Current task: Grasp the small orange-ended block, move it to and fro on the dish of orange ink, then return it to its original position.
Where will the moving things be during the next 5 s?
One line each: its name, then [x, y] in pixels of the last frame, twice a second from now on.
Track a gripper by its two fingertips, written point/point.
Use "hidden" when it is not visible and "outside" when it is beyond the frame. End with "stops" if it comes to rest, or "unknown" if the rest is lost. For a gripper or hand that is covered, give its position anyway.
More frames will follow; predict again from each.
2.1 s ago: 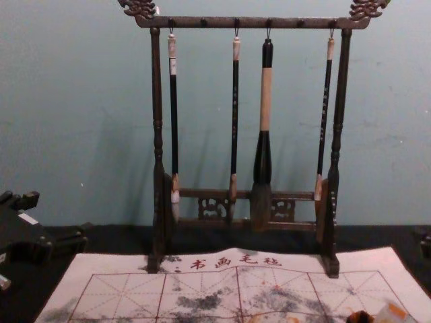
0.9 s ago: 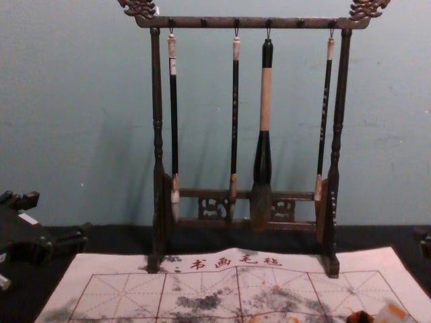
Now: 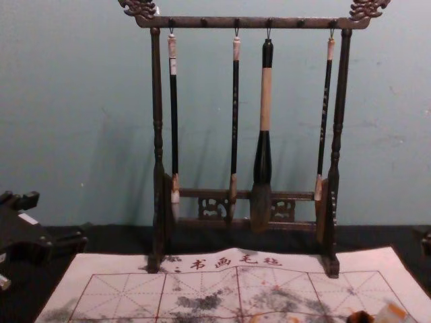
robot's right gripper: [420, 229]/outside outside outside [424, 320]/outside [402, 322]/[428, 275] outside/[415, 281] outside/[407, 286] outside/[408, 290] outside/[409, 292] outside/[408, 291] outside/[406, 293]

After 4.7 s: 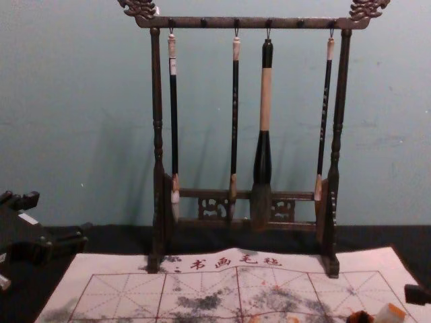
small orange-ended block: [387, 318] [387, 318] [387, 318] [386, 317] [385, 316] [383, 315] [387, 291] [377, 267] [342, 270] [308, 292] [289, 308]
robot's right gripper: outside/[408, 291] outside/[404, 296] [396, 318]/[401, 307] [400, 315]/[402, 310] [400, 315]/[402, 310] [403, 306]/[406, 301] [417, 277]/[419, 272] [410, 241]/[411, 235] [359, 253]/[361, 247] [323, 274]/[324, 267] [302, 290]/[303, 283]

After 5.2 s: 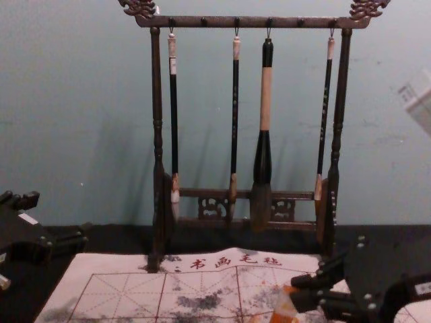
small orange-ended block: [284, 312] [273, 318] [258, 321] [265, 319] [272, 317] [271, 318] [268, 320] [265, 320] [274, 317] [282, 320] [272, 322]
robot's right gripper: [296, 294]/[296, 288] [283, 311]/[283, 304] [268, 320]/[268, 313] [266, 315]/[266, 308] [281, 307]/[281, 301] outside/[292, 317] outside [276, 320]/[275, 312] [285, 308]/[285, 301] [292, 321]/[291, 314] outside/[279, 321]

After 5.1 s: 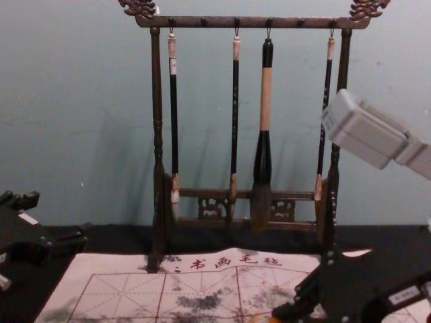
small orange-ended block: [270, 322] [271, 317] [281, 319] [274, 322] [267, 319] [275, 315] [279, 312] [301, 298] [351, 279] [386, 282] [396, 296]
robot's right gripper: outside/[278, 320] [281, 311]/[281, 304] [294, 319]/[293, 311] outside/[278, 322] [275, 316]/[274, 309] [287, 304]/[286, 297] [291, 299]/[290, 292] [312, 281]/[311, 274] [373, 257]/[373, 250] [413, 264]/[412, 257] [418, 281]/[417, 274]

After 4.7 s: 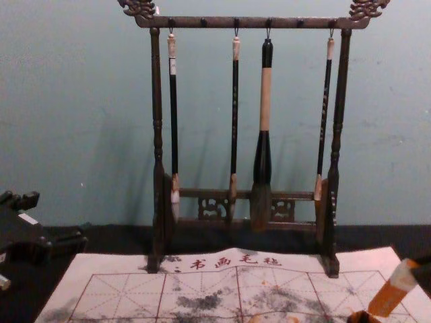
small orange-ended block: [394, 288] [397, 302] [393, 303] [389, 305] [386, 310] [382, 313] [378, 316] stops
robot's right gripper: [416, 270]/[416, 263] [418, 285]/[417, 278] [414, 284]/[414, 277] [408, 286]/[407, 280] [404, 298]/[404, 291] [395, 302]/[395, 296] [390, 307]/[389, 301] [387, 311]/[386, 305] stops

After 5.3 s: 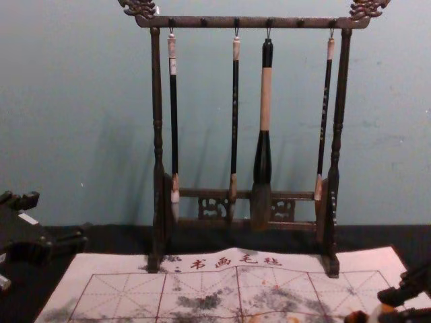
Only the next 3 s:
robot's right gripper: [384, 317]/[383, 301] outside/[381, 289] [374, 294]/[380, 240] [402, 213]/outside [427, 271]/outside stops

